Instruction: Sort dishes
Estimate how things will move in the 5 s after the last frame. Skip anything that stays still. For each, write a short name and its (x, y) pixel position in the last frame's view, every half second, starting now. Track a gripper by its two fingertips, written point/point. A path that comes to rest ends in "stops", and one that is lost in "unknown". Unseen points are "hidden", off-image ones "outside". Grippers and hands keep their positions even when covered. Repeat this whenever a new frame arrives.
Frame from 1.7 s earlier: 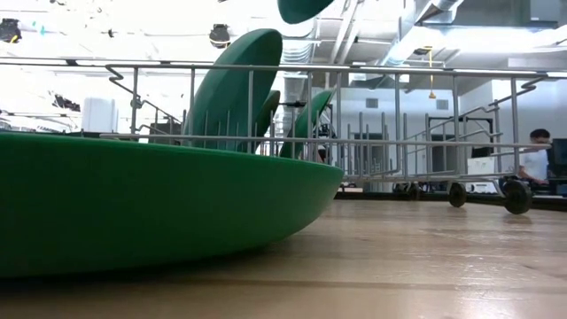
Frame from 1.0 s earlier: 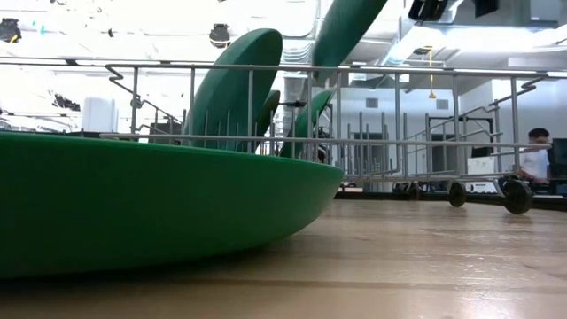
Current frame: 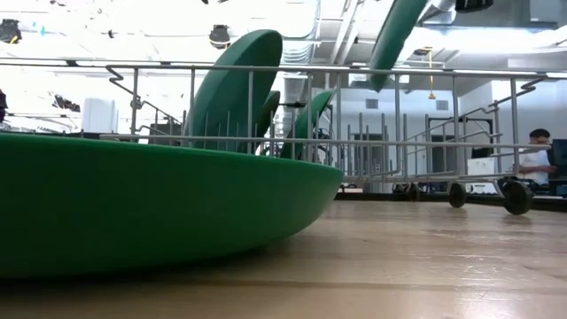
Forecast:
large green plate: (408, 6) (413, 26) (418, 46) (418, 69) (410, 91) (404, 99) (406, 99) (413, 90) (416, 87) (414, 104) (416, 104)
robot's left gripper: (211, 4)/outside (217, 4)/outside (217, 4)/outside (216, 7)/outside (215, 8)/(224, 1) (215, 8)/(224, 1) (215, 8)/(224, 1) (215, 7)/(224, 1) (216, 7)/(225, 1) (216, 7)/outside outside
robot's right gripper: outside outside outside outside (421, 18)/(422, 19) (416, 27)/(417, 34) (425, 7)/(428, 29) outside/(432, 17) outside/(439, 6) outside/(439, 15) outside

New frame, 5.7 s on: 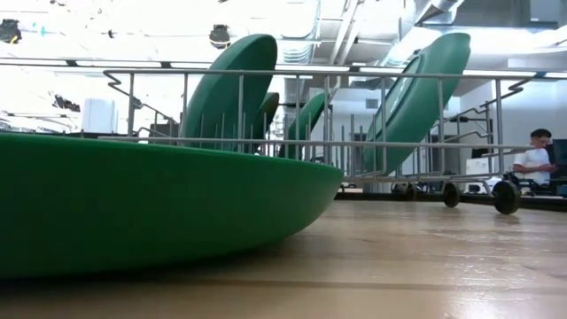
small green plate: (124, 200) (124, 200) (124, 200) (124, 200) (124, 200) (133, 202) (190, 136) (276, 0) hidden hidden hidden
robot's right gripper: outside outside outside outside outside outside outside outside outside outside/(480, 15) (480, 47)/(483, 57)

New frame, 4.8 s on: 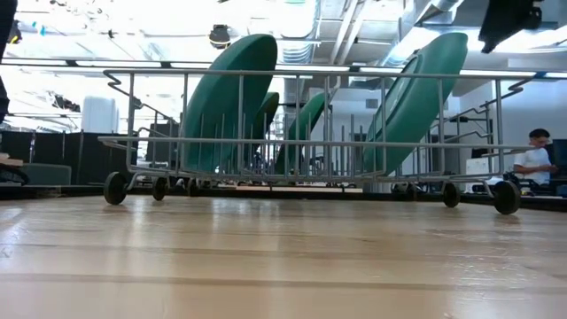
robot's left gripper: outside outside outside outside outside outside outside outside (237, 13)/(237, 13) outside outside
robot's right gripper: (482, 40)/(485, 50) (470, 42)/(475, 53) (416, 0)/(423, 19) outside outside outside outside outside/(422, 6) stops

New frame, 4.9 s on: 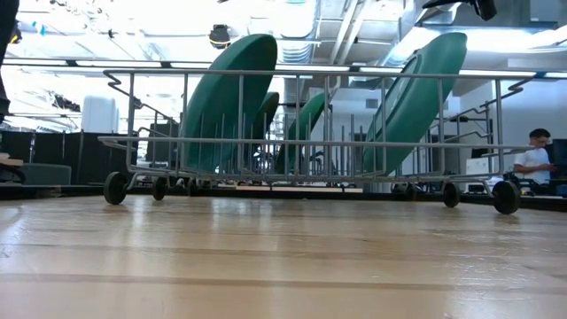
robot's right gripper: outside/(421, 7) outside/(421, 9) outside/(420, 11) outside/(420, 11) outside/(420, 11) outside/(420, 11) outside/(420, 11) outside outside outside outside

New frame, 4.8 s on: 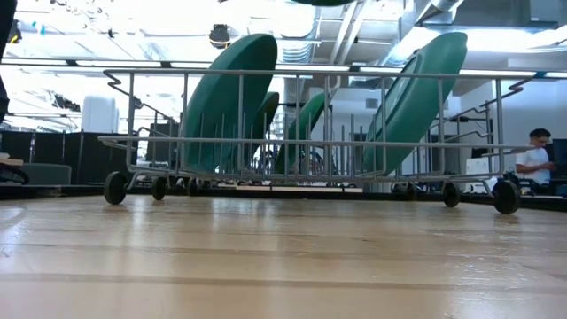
small green plate: (322, 0) (322, 0) (304, 0) (289, 0) (289, 0) (290, 0) (292, 0) (309, 0) (330, 0) hidden hidden

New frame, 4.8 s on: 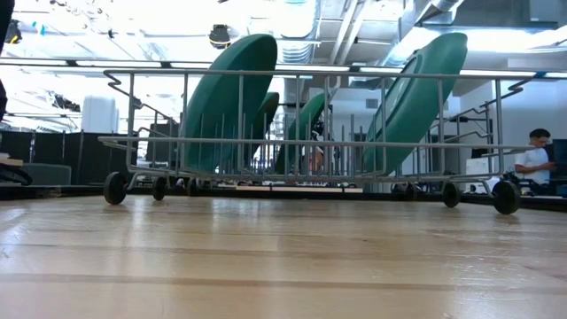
small green plate: hidden hidden hidden (354, 0) (354, 0) (351, 0) (363, 15) (380, 50) (372, 81) (367, 102) (368, 108)
robot's left gripper: outside outside outside outside (208, 15)/(222, 11) (187, 75)/(204, 72) (181, 117)/(199, 116) (173, 129)/(192, 128) stops
robot's right gripper: outside outside outside outside outside outside outside (382, 5)/(382, 6) (370, 43)/(371, 44) (365, 59)/(366, 61) (366, 70)/(367, 71)

